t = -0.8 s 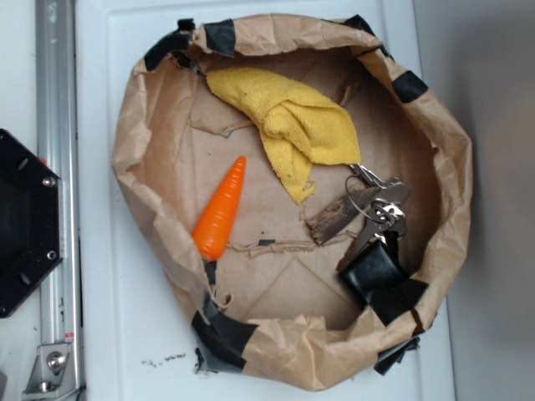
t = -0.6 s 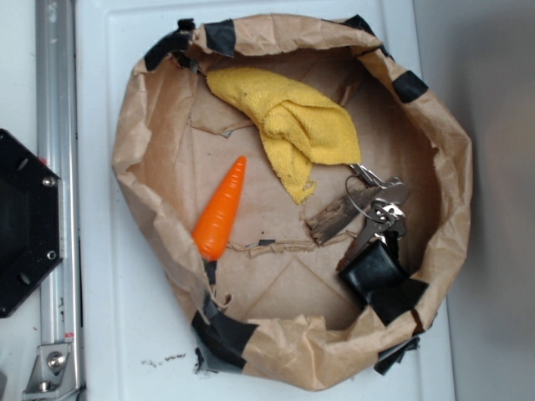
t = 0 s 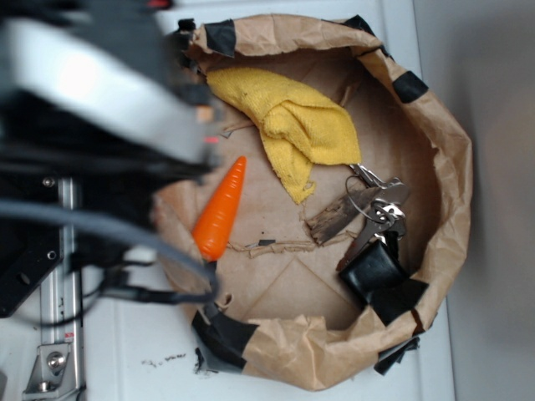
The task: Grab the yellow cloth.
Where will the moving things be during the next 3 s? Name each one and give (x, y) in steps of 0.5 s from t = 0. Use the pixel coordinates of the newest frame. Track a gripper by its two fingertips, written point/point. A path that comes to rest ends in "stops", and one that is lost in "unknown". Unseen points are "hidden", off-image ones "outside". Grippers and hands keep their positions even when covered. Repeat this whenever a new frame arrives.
yellow cloth: (291, 124) (291, 123) (292, 122) (293, 119) (302, 118) (322, 123) (336, 127)
black robot gripper: (171, 96)/(155, 171) (281, 88)/(259, 153) (300, 90)/(277, 143) (303, 98)/(288, 129) (303, 101)/(296, 115) (303, 98)/(297, 114) (281, 110)/(273, 130)

